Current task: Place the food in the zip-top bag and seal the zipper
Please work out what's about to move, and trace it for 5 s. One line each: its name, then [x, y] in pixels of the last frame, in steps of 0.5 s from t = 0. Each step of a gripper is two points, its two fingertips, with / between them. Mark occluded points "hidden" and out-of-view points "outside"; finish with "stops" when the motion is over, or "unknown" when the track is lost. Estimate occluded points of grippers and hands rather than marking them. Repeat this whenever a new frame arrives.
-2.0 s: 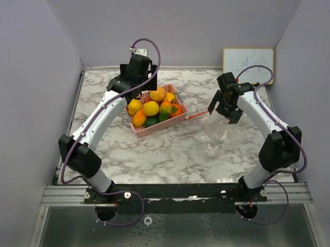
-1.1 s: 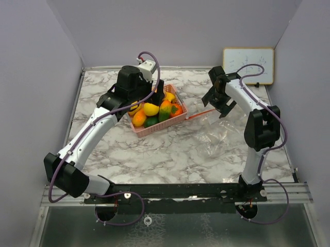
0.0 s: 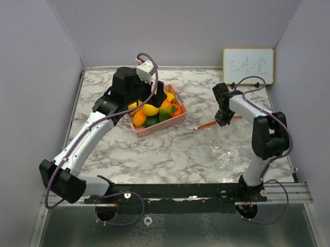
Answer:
clear zip-top bag with orange zipper: [225, 141] [225, 141] [225, 141] [226, 142] [230, 145] [237, 132] [232, 115] [227, 109] [226, 107] [222, 105] [219, 106]
robot's left gripper: [151, 87]/[167, 96] [166, 90]/[178, 98] [168, 93]/[179, 100] [168, 95]/[179, 103] [168, 96]/[180, 103] [171, 97]/[182, 105] [194, 106]/[202, 115] [202, 112]/[210, 119] [204, 114]/[205, 114] [203, 111]/[203, 111] [203, 111]/[204, 111]
robot's right gripper: [222, 125]/[223, 125] [219, 107]/[235, 117] [221, 108]/[234, 118] [222, 115]/[236, 125] [227, 124]/[231, 126] [231, 113]/[231, 113] [209, 90]/[210, 91] [209, 87]/[210, 87] [211, 86]/[211, 86] [207, 89]/[217, 92] [206, 98]/[208, 98]

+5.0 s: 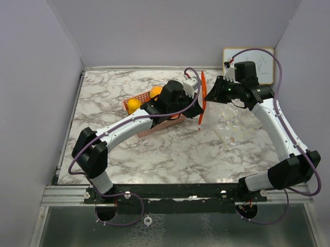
clear zip-top bag with orange zipper: [219, 106] [216, 107] [215, 107] [212, 105] [202, 105] [205, 103] [202, 101] [201, 100] [199, 99] [196, 93] [176, 87]
robot's left gripper: [203, 111]/[204, 111] [203, 112]/[203, 112] [204, 113]/[204, 113] [196, 111]/[196, 111] [176, 95]/[178, 95] [183, 92]/[195, 99] [200, 97]/[211, 106] [195, 97]/[210, 103] [200, 103]/[201, 104] [179, 86]/[179, 86] [146, 72]/[146, 72]
robot's right gripper: [205, 98]/[207, 99] [210, 99]/[212, 99] [202, 100]/[210, 102] [216, 102]/[217, 102] [224, 97]/[225, 97] [216, 90]/[217, 90] [214, 88]/[215, 88] [213, 87]/[214, 87] [215, 86]/[216, 86] [224, 96]/[225, 96] [187, 87]/[188, 87]

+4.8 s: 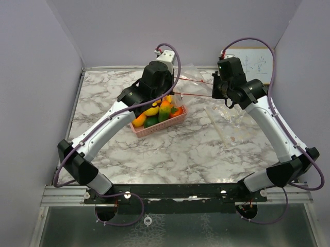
clear zip-top bag with orange zipper: [191, 86] [159, 87] [140, 93] [136, 98] [132, 95] [132, 95] [132, 95] [134, 96] [138, 101] [143, 105] [145, 107]
pink plastic basket: [156, 111] [156, 111] [156, 111] [156, 111] [156, 111] [164, 106] [174, 100] [180, 98] [182, 99] stops
orange peach: hidden hidden [158, 94] [158, 94] [158, 94] [168, 90] [180, 85] [188, 83] stops
round yellow fruit: [151, 108] [151, 108] [151, 108] [151, 108] [151, 108] [159, 103] [168, 96] [174, 93] stops
green-orange mango: [165, 111] [165, 111] [165, 111] [165, 111] [165, 111] [172, 107] [180, 102] [186, 100] stops
yellow lemon: hidden hidden [134, 107] [134, 107] [134, 107] [143, 100] [154, 91] [161, 87] stops
yellow bell pepper: [169, 97] [169, 97] [169, 97] [169, 97] [169, 97] [178, 95] [190, 92] [197, 92] stops
robot's left gripper: [171, 81]/[172, 81] [133, 79]/[133, 79] [124, 94]/[124, 94] [117, 94]/[118, 94] [111, 90]/[111, 90] [108, 89]/[108, 89] [107, 90]/[108, 90] [113, 90]/[114, 90] [120, 96]/[121, 96] [132, 106]/[132, 106] [135, 107]/[136, 107]
robot's right gripper: [215, 92]/[216, 92] [175, 87]/[177, 87] [147, 86]/[164, 82] [180, 65]/[196, 65] [178, 93]/[189, 91] [176, 103]/[181, 101] [193, 96]/[194, 96] [207, 99]/[209, 99] [203, 92]/[214, 91] [186, 82]/[202, 81] [181, 89]/[196, 88]

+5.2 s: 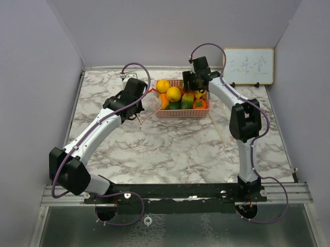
orange peach: [190, 85] [188, 84] [189, 84] [189, 85] [183, 74] [158, 101] [158, 94] [140, 108] [137, 110] stops
robot's left gripper: [136, 107]/[136, 107] [137, 106]/[138, 106] [139, 106]/[139, 106] [138, 107]/[138, 106] [138, 106]/[138, 106] [141, 104]/[141, 104] [144, 103]/[144, 103] [144, 101]/[144, 101] [139, 104]/[140, 104] stops
robot's right gripper: [185, 89]/[196, 88] [185, 82]/[198, 80] [179, 84]/[195, 80] [183, 84]/[192, 81] [178, 77]/[189, 74] [156, 95]/[162, 94] [152, 90]/[162, 91] [151, 92]/[167, 91] [168, 80]/[185, 81] [168, 96]/[184, 94] [171, 90]/[182, 88]

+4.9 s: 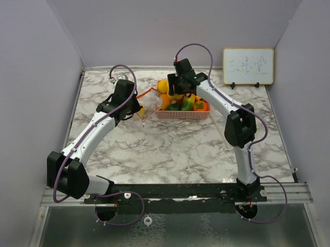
round yellow fruit: [175, 93] [160, 77] [153, 96] [140, 115] [139, 115] [139, 115] [139, 115] [139, 115] [135, 116] [133, 117] [131, 118]
green-orange mango: [188, 103] [188, 103] [188, 103] [188, 103] [188, 103] [189, 102] [178, 77] [153, 89] [148, 103] [147, 106] [145, 106]
robot's left gripper: [139, 106]/[139, 106] [140, 105]/[140, 105] [141, 102]/[142, 101] [142, 101]/[142, 101] [141, 100]/[141, 100] [140, 101]/[141, 101] [140, 101]/[141, 101] [141, 101]/[141, 101] [141, 100]/[142, 100] [141, 99]/[142, 99] [136, 100]/[136, 100]
robot's right gripper: [171, 93]/[182, 91] [161, 74]/[170, 71] [149, 95]/[161, 92] [165, 86]/[182, 85] [180, 106]/[197, 105] [186, 103]/[193, 103] [179, 85]/[187, 85] [151, 89]/[157, 88] [148, 98]/[164, 94] [162, 69]/[180, 70] [162, 85]/[178, 84]

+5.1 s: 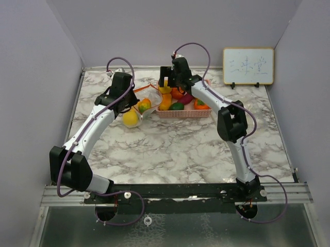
yellow lemon: [165, 87] [165, 87] [166, 87] [158, 87] [153, 101] [145, 112] [143, 114] stops
robot's right gripper: [160, 83]/[175, 82] [158, 86]/[171, 86] [161, 83]/[170, 83] [159, 75]/[167, 73] [145, 97]/[157, 93] [163, 79]/[181, 77] [189, 91]/[206, 87] [195, 90]/[210, 86] [195, 89]/[209, 86] [191, 92]/[204, 89] [193, 94]/[206, 91]

